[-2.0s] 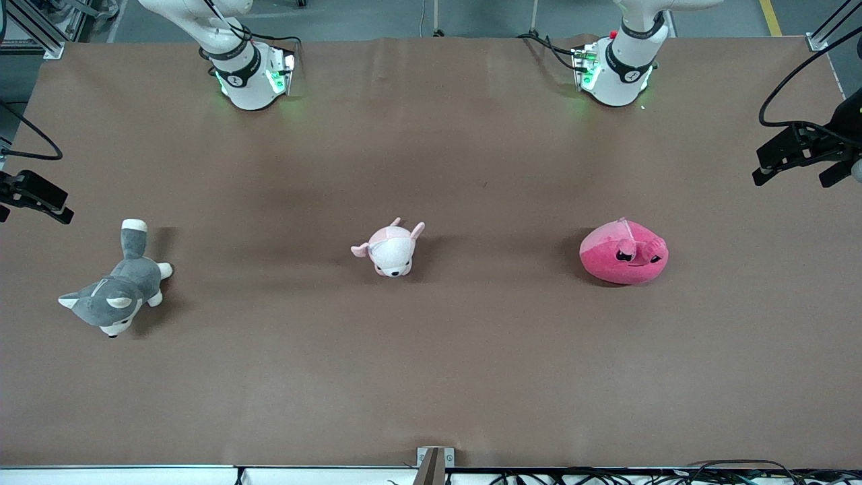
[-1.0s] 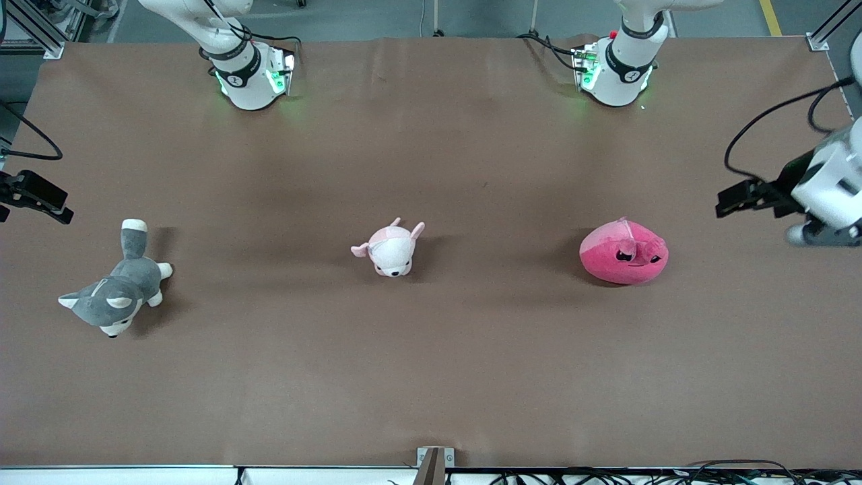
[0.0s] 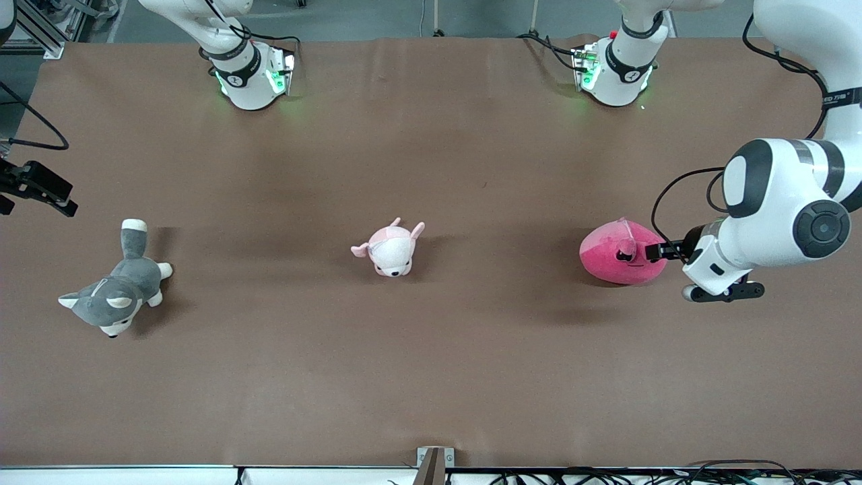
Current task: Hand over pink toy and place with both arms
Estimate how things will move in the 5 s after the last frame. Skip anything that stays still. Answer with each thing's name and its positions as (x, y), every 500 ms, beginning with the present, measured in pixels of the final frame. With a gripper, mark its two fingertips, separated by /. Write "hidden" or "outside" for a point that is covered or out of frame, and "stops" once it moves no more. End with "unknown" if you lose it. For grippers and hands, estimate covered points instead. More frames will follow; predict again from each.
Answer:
bright pink round plush toy: (624, 253) (627, 255) (624, 253) (581, 226) (482, 191) (359, 167) (344, 163) stops
robot's left gripper: (651, 254)/(686, 251) (651, 252)/(669, 250) (659, 252)/(663, 252) (609, 218)/(613, 217) (492, 167)/(497, 167) (364, 137)/(368, 137) (336, 128)/(341, 128) stops
robot's right gripper: (12, 210)/(71, 212) (12, 206)/(71, 207) (9, 206)/(70, 207) (49, 197)/(108, 194) (57, 181)/(115, 176) (134, 193)/(166, 180) (166, 199)/(189, 189) (197, 192)/(220, 181) (231, 186)/(253, 174) (260, 171)/(284, 157) (273, 163)/(297, 149)

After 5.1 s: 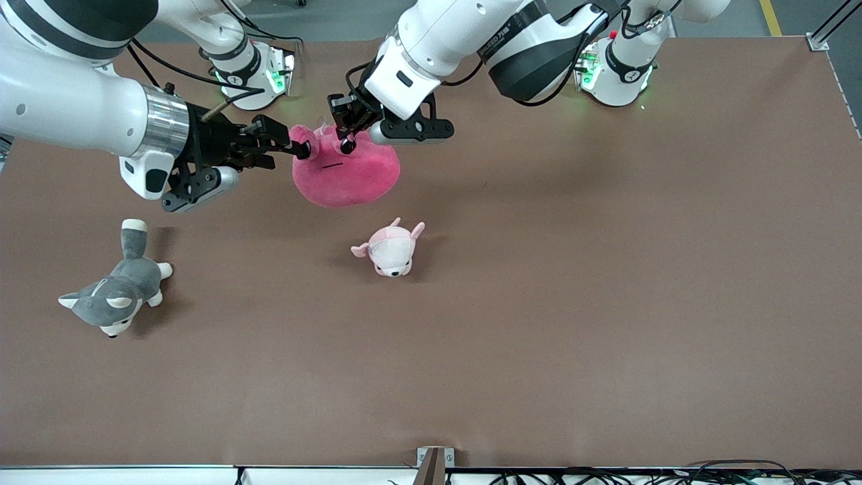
bright pink round plush toy: (346, 167) (346, 167) (347, 168) (346, 170) (324, 174) (302, 187) (276, 227) (250, 268) (246, 282) (252, 279) (256, 275)
robot's left gripper: (339, 134)/(343, 134) (339, 135)/(344, 135) (340, 136)/(344, 136) (340, 136)/(344, 136) (340, 137)/(344, 136) (331, 140)/(362, 139) (412, 176)/(458, 168) (614, 192)/(661, 184) (732, 172)/(786, 172) (740, 156)/(797, 156) (749, 162)/(806, 162)
robot's right gripper: (275, 162)/(299, 148) (283, 154)/(308, 140) (293, 148)/(318, 135) (298, 147)/(316, 137) (303, 144)/(307, 142) (292, 146)/(296, 144) (220, 204)/(223, 203) (209, 253)/(211, 252) (213, 268)/(216, 267) (220, 265)/(222, 264) (226, 262)/(228, 261)

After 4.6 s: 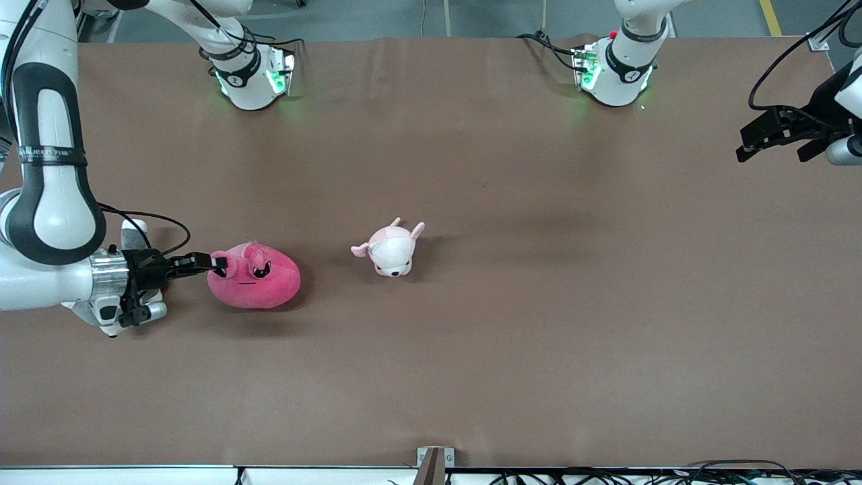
robot's left gripper: (741, 158)/(798, 157) (752, 165)/(811, 165) (761, 173)/(819, 173) stops
robot's right gripper: (223, 262)/(226, 262) (226, 262)/(228, 261) (225, 263)/(232, 261) (173, 278)/(198, 269) (93, 264)/(133, 255) (34, 245)/(84, 244) (15, 244)/(69, 243) outside/(43, 215) (5, 188)/(60, 191) stops

